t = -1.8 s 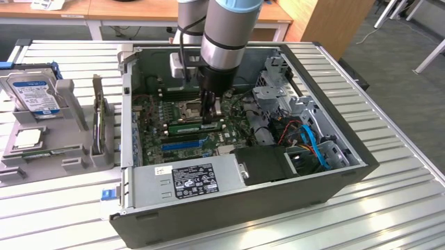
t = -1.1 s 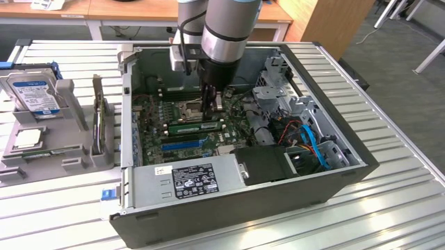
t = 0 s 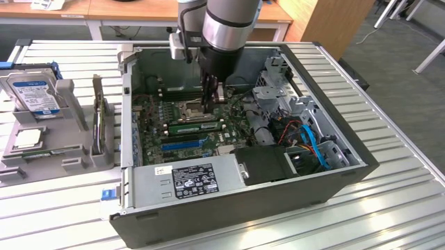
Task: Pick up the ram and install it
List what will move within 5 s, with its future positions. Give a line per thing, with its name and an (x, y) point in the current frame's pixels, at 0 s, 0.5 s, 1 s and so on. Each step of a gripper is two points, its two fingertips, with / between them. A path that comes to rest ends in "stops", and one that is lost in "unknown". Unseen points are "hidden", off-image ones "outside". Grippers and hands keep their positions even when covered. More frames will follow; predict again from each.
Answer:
black robot gripper: (208, 113)/(207, 107) (208, 110)/(207, 104) (209, 107)/(207, 101) (209, 105)/(208, 99) (210, 102)/(208, 96) (210, 100)/(209, 94) (211, 98)/(209, 91) (211, 95)/(210, 89) (212, 93)/(210, 86) stops

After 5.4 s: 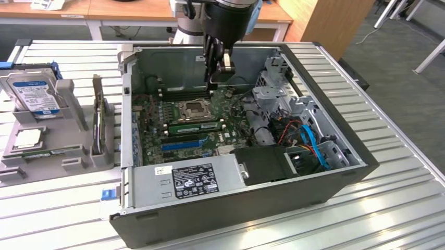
black robot gripper: (212, 90)/(211, 83) (212, 90)/(211, 83) (212, 89)/(211, 84) (211, 87)/(211, 85) (212, 87)/(211, 85) (213, 87)/(212, 85) (216, 87)/(215, 85) (219, 87)/(218, 85) (222, 87)/(222, 85) (226, 87)/(225, 85) (229, 87)/(228, 85)

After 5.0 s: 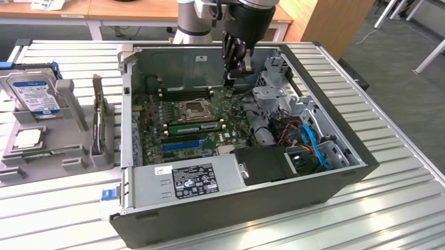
black robot gripper: (229, 87)/(228, 85) (229, 87)/(228, 85) (229, 88)/(228, 86) (228, 89)/(228, 87) (228, 90)/(227, 88) (228, 91)/(227, 89) (227, 93)/(227, 91) (227, 94)/(227, 92) stops

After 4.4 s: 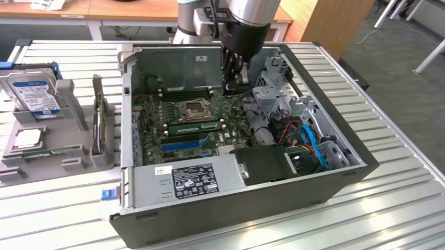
black robot gripper: (227, 96)/(227, 94) (227, 97)/(227, 95) (227, 98)/(227, 96) (227, 99)/(226, 97) (227, 100)/(226, 98) (227, 101)/(226, 99) (226, 102)/(226, 100) (226, 103)/(226, 101) (226, 104)/(225, 102) stops

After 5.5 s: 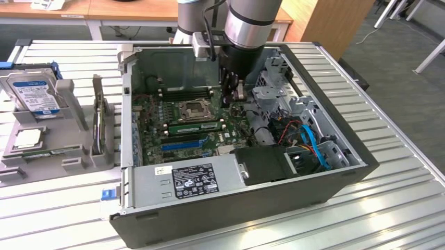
black robot gripper: (225, 108)/(225, 106) (225, 109)/(225, 107) (225, 110)/(224, 108) (225, 111)/(224, 109) (225, 112)/(224, 110) (225, 113)/(224, 111) (224, 114)/(224, 112) (224, 115)/(223, 113) stops

